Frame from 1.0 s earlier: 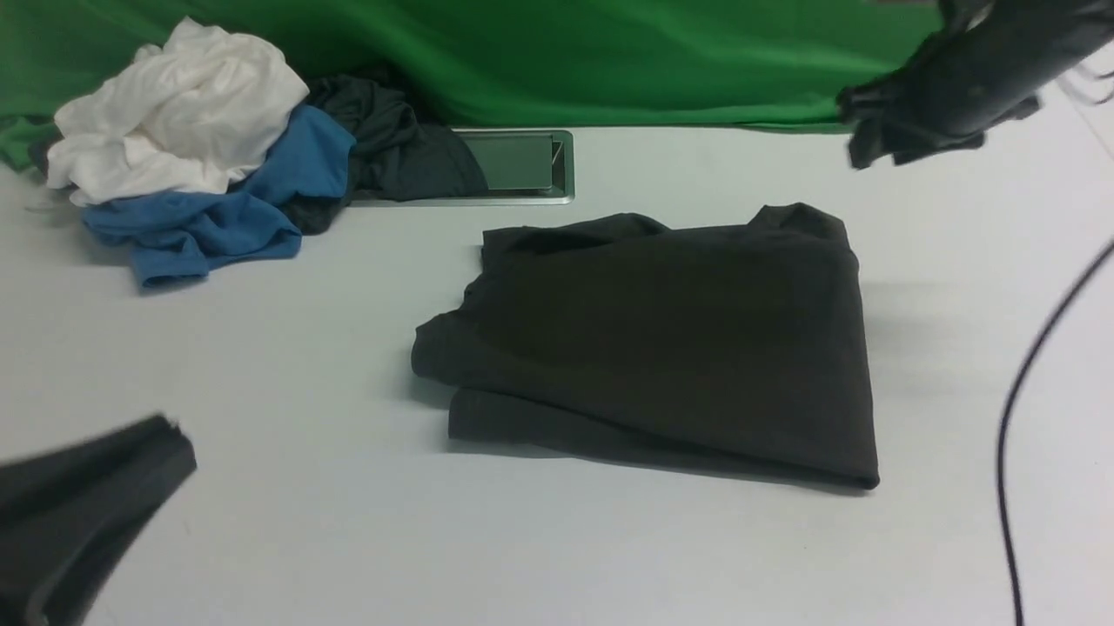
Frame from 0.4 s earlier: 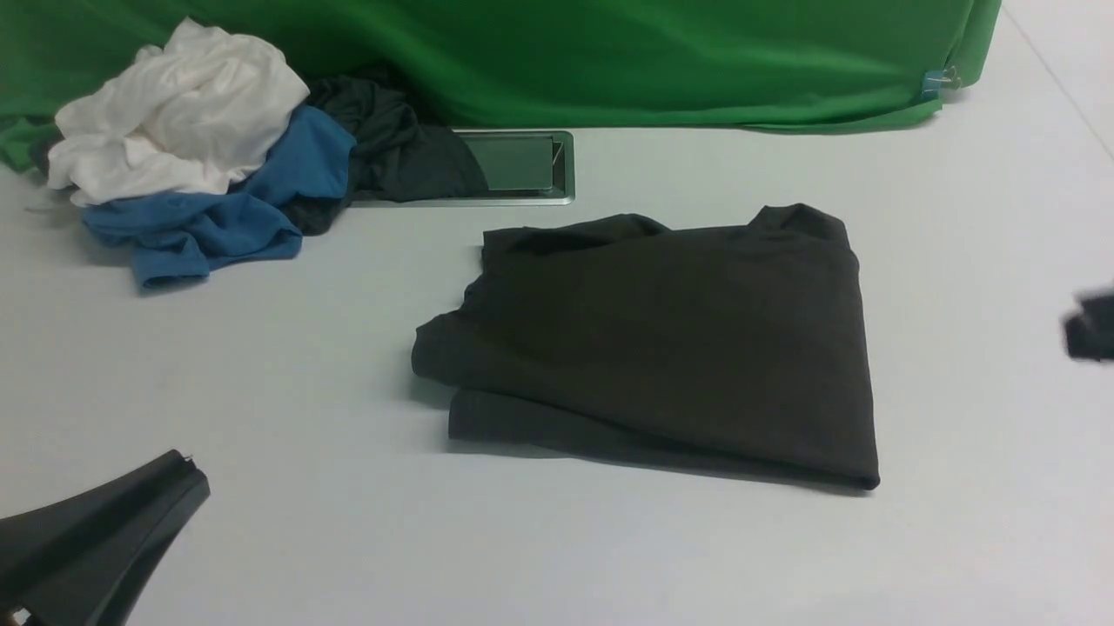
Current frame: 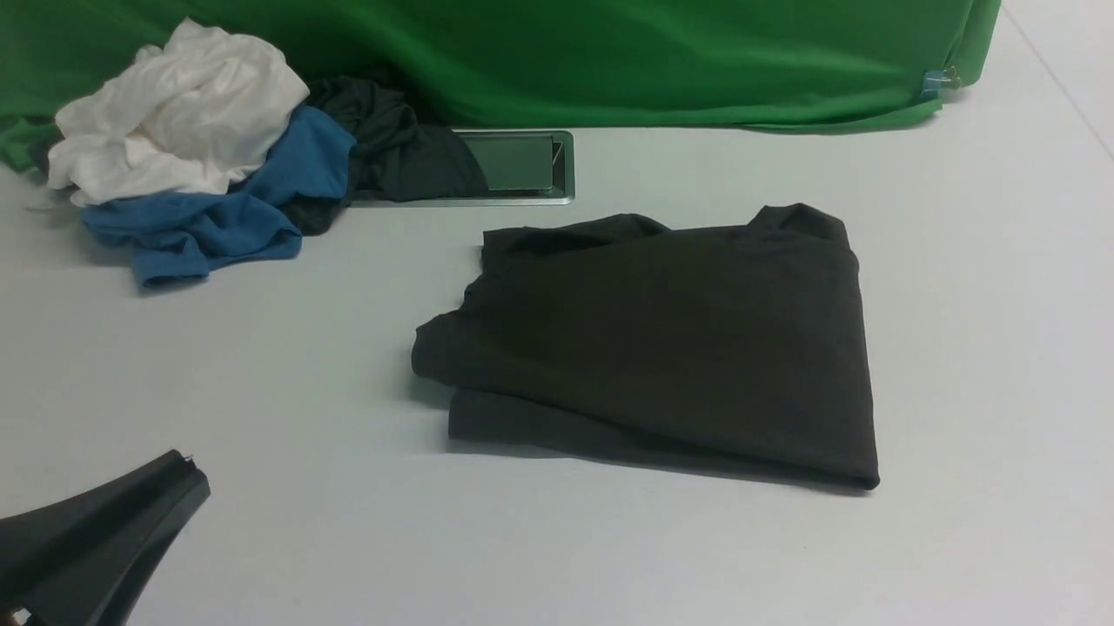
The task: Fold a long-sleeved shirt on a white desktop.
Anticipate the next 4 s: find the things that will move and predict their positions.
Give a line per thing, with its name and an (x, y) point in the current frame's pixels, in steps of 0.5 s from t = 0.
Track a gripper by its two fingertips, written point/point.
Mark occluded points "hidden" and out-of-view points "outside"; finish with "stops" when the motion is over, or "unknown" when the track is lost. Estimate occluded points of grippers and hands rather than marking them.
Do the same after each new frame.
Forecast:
robot's left gripper: (188, 477)/(191, 479) (188, 477)/(191, 479) (188, 477)/(191, 479) (188, 477)/(191, 479) (188, 477)/(191, 479) (90, 454)/(94, 455) (95, 535)/(98, 536) (87, 526)/(91, 527) (87, 526)/(90, 527)

